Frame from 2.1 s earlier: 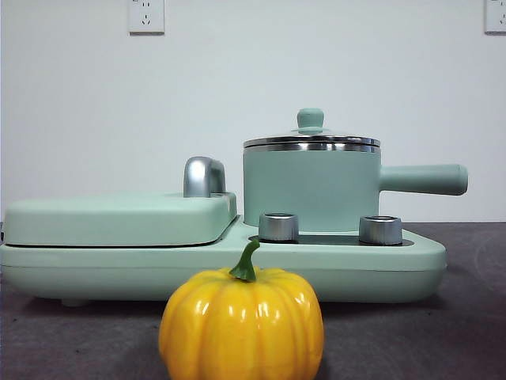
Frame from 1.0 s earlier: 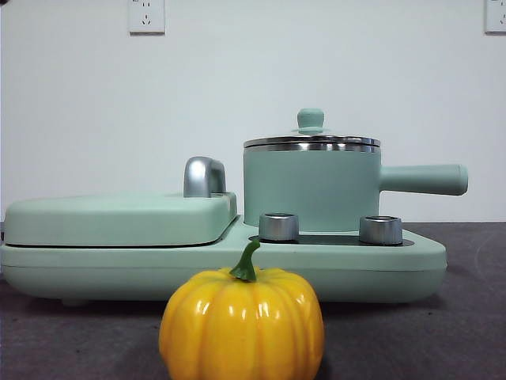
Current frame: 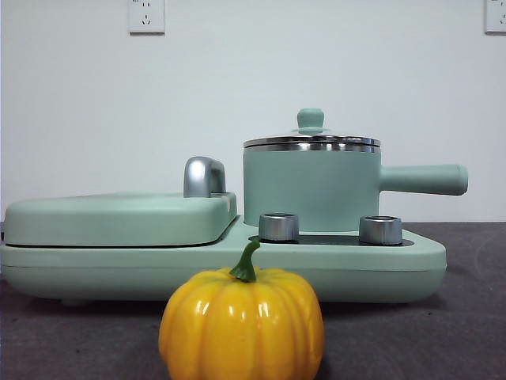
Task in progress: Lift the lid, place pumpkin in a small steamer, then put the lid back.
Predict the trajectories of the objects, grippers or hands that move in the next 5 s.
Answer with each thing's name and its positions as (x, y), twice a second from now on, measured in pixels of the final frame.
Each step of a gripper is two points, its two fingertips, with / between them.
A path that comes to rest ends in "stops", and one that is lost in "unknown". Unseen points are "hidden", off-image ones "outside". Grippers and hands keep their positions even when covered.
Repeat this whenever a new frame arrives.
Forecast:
glass lid with green knob: (311, 135) (311, 135) (311, 135) (311, 135) (311, 135) (311, 135) (311, 135) (311, 135) (305, 108) (263, 51) (203, 18)
left gripper: outside outside outside (222, 31)/(270, 12) (274, 97)/(330, 66) (284, 120)/(339, 99) (290, 130)/(332, 120) (301, 128)/(327, 123) (296, 95)/(320, 90) (291, 59)/(316, 55) outside

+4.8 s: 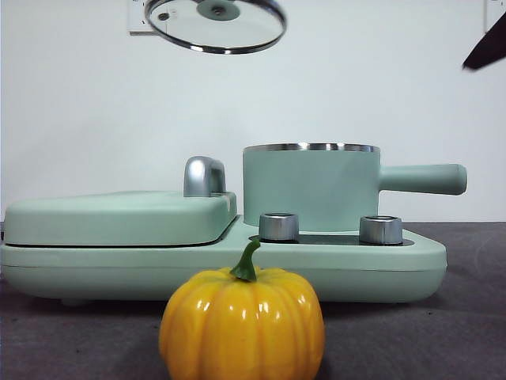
glass lid with green knob: (216, 20) (187, 16) (172, 14) (169, 14) (168, 15) (164, 17) (155, 21) (155, 26) stops
small orange pumpkin: (241, 325) (241, 325) (241, 325) (243, 324) (255, 316) (265, 239) (274, 73) (305, 120) hidden hidden hidden
right gripper: (465, 68)/(504, 119) (304, 138)/(393, 188) (206, 241)/(325, 262) (170, 335)/(300, 318) (180, 359)/(308, 318) (194, 260)/(312, 231) (225, 81)/(314, 94) (268, 131)/(336, 131) (278, 177)/(337, 177) (278, 192)/(335, 189) (276, 188)/(334, 187)

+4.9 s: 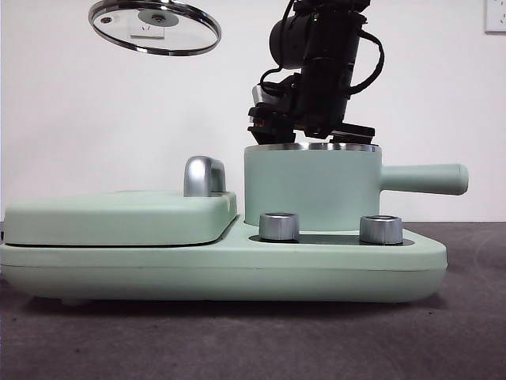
glass lid with green knob: (155, 25) (155, 25) (156, 25) (157, 25) (180, 17) (214, 14) (264, 40) (288, 71) (300, 105) (313, 134) (313, 135)
left gripper: outside outside outside outside outside outside (254, 21)/(279, 15) (278, 53)/(303, 47) (291, 92)/(315, 86) (304, 126)/(327, 120) (304, 128)/(327, 123)
right gripper: (277, 192)/(334, 190) (274, 179)/(332, 181) (273, 121)/(335, 128) (313, 38)/(380, 55) outside outside outside outside outside outside outside

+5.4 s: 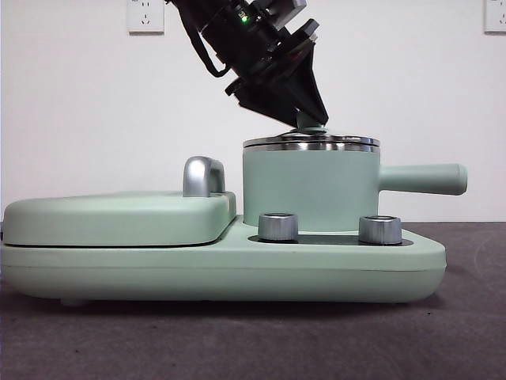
left gripper: (302, 128)/(327, 123) (283, 101)/(326, 80) outside outside outside outside outside outside outside outside outside

